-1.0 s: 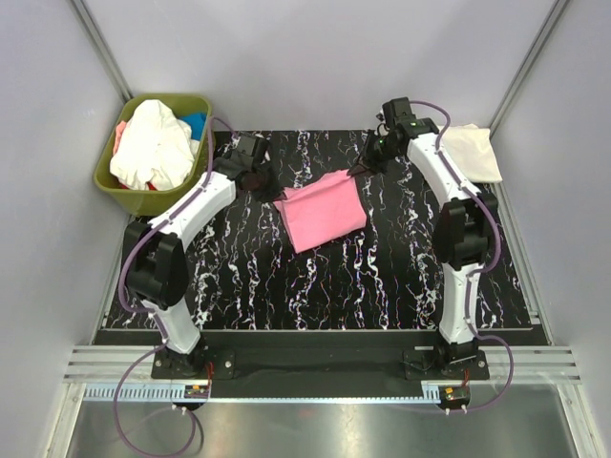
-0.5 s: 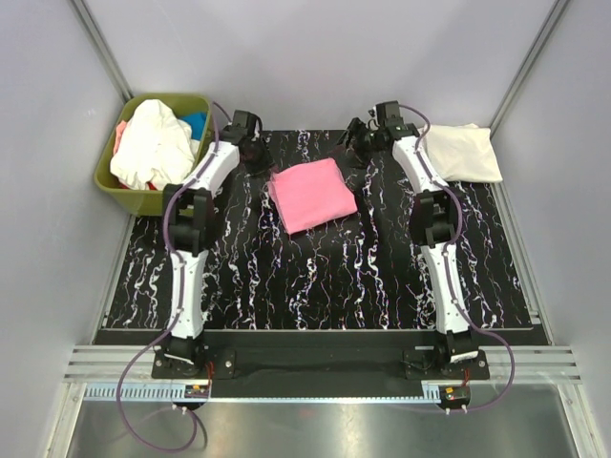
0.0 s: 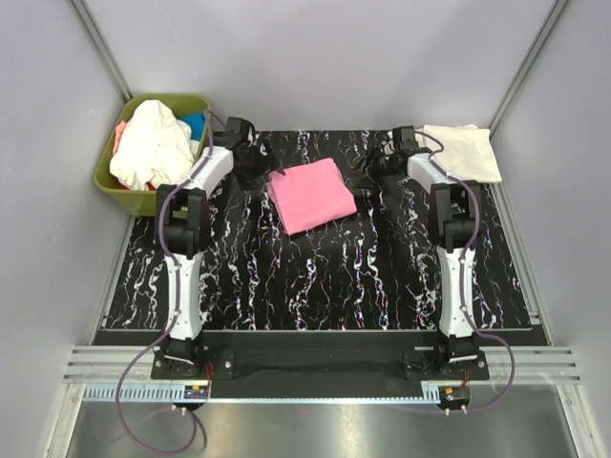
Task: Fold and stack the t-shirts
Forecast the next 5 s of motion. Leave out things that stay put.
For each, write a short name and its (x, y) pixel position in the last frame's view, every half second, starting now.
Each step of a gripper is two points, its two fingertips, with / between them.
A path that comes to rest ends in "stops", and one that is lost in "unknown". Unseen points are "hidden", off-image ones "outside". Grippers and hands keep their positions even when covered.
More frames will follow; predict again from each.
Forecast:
pink t-shirt: (312, 195) (309, 202) (309, 202) (310, 202) (310, 202) (327, 201) (384, 193) (423, 169) (442, 146) (447, 138) (451, 134)
robot's left gripper: (260, 187)/(283, 173) (249, 213)/(274, 200) (219, 223)/(250, 215) (201, 242)/(234, 236) (186, 249)/(221, 242) stops
robot's right gripper: (346, 178)/(354, 187) (341, 215)/(346, 220) (348, 186)/(364, 199) (346, 186)/(360, 198) (341, 196)/(344, 198) (361, 197)/(361, 197) (416, 172)/(416, 172) (446, 138)/(446, 138) (462, 120)/(462, 120) (465, 113)/(465, 113) (470, 112)/(470, 112)

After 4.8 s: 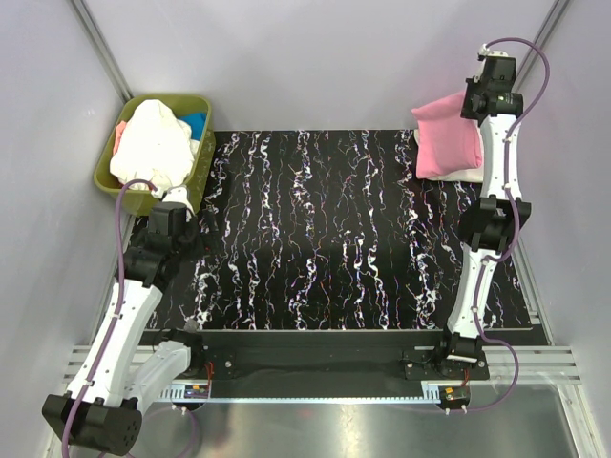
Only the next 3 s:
pink t-shirt: (449, 135) (454, 132) (457, 138) (459, 147) stops
robot's right gripper: (469, 112)/(469, 112) (475, 110)/(475, 110) (472, 123)/(472, 123) (488, 131)/(489, 131) (476, 138)/(501, 149) (426, 112)/(452, 127) (338, 238)/(362, 244)

